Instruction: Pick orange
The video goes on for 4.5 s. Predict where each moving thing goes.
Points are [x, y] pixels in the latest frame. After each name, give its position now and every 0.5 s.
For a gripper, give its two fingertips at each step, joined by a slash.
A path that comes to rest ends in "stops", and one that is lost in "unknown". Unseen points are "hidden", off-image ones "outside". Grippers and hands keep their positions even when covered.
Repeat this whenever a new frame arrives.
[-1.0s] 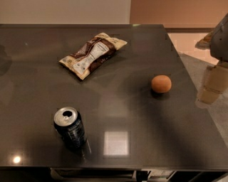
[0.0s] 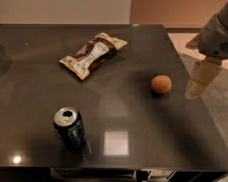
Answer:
orange: [161, 84] [161, 84] [161, 84] [161, 84] [161, 84] [161, 84] [161, 85] [160, 77] [159, 69] [155, 62]
robot gripper: [191, 96]/[187, 47] [184, 94]/[182, 50] [177, 94]/[177, 54] [173, 96]/[172, 60] [168, 98]/[167, 66] [164, 98]/[163, 72] [163, 94]/[162, 77] [163, 86]/[161, 69] [163, 79]/[159, 60] [160, 73]/[156, 53]

